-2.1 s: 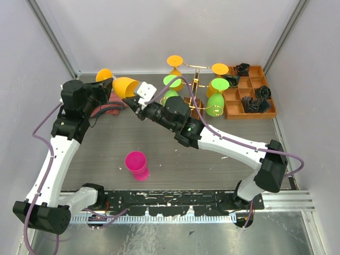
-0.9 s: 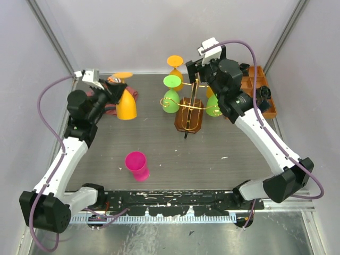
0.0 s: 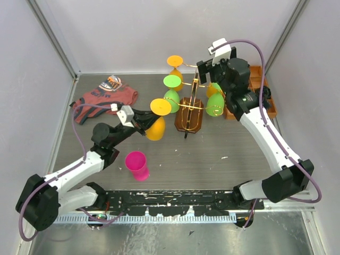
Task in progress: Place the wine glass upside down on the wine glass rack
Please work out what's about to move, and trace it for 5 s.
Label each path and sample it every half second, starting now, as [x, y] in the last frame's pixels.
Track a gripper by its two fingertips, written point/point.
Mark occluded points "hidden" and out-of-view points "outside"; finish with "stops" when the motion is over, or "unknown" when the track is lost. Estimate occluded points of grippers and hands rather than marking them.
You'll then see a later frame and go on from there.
orange wine glass: [156, 122] [165, 125] [168, 122] [168, 118] [158, 119] [156, 118] [155, 117] [157, 123] [158, 122] stops
robot's left gripper: [161, 112]/[161, 112] [168, 114]/[168, 114] [171, 110]/[171, 110] [170, 107]/[170, 107] [160, 107]/[160, 107] [158, 106]/[158, 106] [156, 105]/[156, 105] [158, 110]/[161, 112] [151, 107]/[161, 114] [129, 112]/[142, 121] [129, 134]/[139, 141]
robot's right gripper: [201, 67]/[222, 58] [206, 68]/[226, 59] [210, 71]/[231, 62] [211, 71]/[232, 62] [211, 72]/[232, 63] [211, 73]/[232, 64] [211, 74]/[232, 64] [211, 74]/[232, 65] [211, 74]/[232, 65] [211, 71]/[232, 63] [211, 68]/[234, 62]

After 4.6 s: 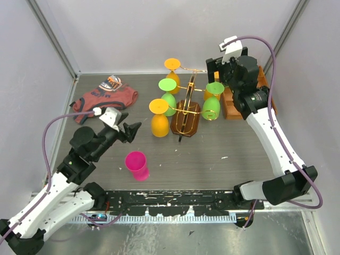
pink wine glass: [137, 166] [137, 166] [137, 166] [137, 166] [134, 156] [109, 114] [126, 53] [147, 49] [155, 56] [159, 63] [163, 66]
robot's left gripper: [130, 114]/[142, 122] [126, 141]/[136, 148] [128, 148]/[136, 154] [132, 152]/[135, 154] [127, 148]/[127, 148] [93, 111]/[93, 111] [120, 53]/[120, 53] [138, 51]/[138, 51] [137, 60]/[137, 60] [144, 65]/[144, 65] [147, 67]/[147, 67]
robot's right gripper: [210, 67]/[232, 60] [211, 69]/[234, 63] [212, 69]/[234, 63] [212, 68]/[234, 63] [212, 68]/[234, 63] [204, 65]/[225, 61] [189, 52]/[207, 50] [184, 45]/[198, 44] [183, 37]/[195, 34] [181, 43]/[191, 37] [183, 43]/[187, 39]

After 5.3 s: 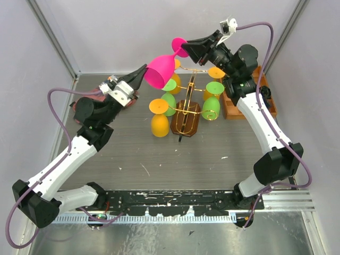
pink wine glass: [164, 66] [163, 67] [161, 70] [155, 77] [147, 84] [147, 85] [147, 85] [147, 84] [148, 81] stops
robot's left gripper: [148, 65]/[148, 65] [144, 66]/[153, 74] [138, 39]/[147, 47] [165, 61]/[171, 68] [162, 67]/[167, 72] [162, 69]/[164, 71] [163, 72]/[163, 72] [162, 71]/[162, 71] [157, 70]/[158, 71] [153, 64]/[161, 72] [161, 66]/[161, 66]
robot's right gripper: [183, 44]/[185, 42] [187, 47]/[187, 46] [190, 42]/[190, 42] [171, 52]/[171, 52] [162, 58]/[162, 58] [162, 58]/[162, 58] [161, 60]/[161, 60] [162, 59]/[162, 59] [165, 56]/[165, 56] [164, 56]/[164, 56] [162, 58]/[162, 58]

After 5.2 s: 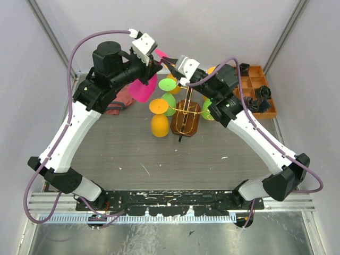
pink wine glass: [146, 81] [132, 78] [136, 87] [174, 120] [190, 132] [193, 131] [195, 129] [198, 128] [202, 130] [207, 131] [210, 130]
robot's left gripper: [161, 66]/[161, 66] [144, 58]/[144, 58] [144, 68]/[144, 68] [184, 109]/[184, 109] [196, 120]/[196, 120] [200, 119]/[200, 119] [202, 119]/[202, 119] [203, 116]/[203, 116] [211, 117]/[211, 117] [214, 122]/[214, 122] [208, 121]/[211, 125]
robot's right gripper: [161, 59]/[162, 57] [172, 52]/[180, 44] [223, 37]/[234, 34] [225, 39]/[236, 37] [225, 43]/[236, 41] [227, 45]/[238, 42] [226, 48]/[237, 45] [226, 49]/[237, 46] stops

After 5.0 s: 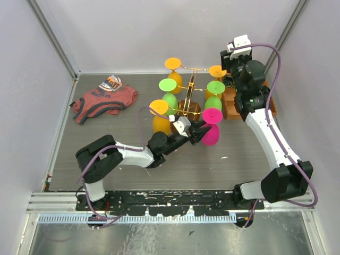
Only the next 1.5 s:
robot's left gripper: [207, 121]/[211, 126] [197, 126]/[202, 132] [181, 107]/[195, 124] [126, 70]/[150, 76]
robot's right gripper: [225, 51]/[239, 47] [221, 51]/[245, 45] [240, 38]/[263, 42] [244, 42]/[267, 48]

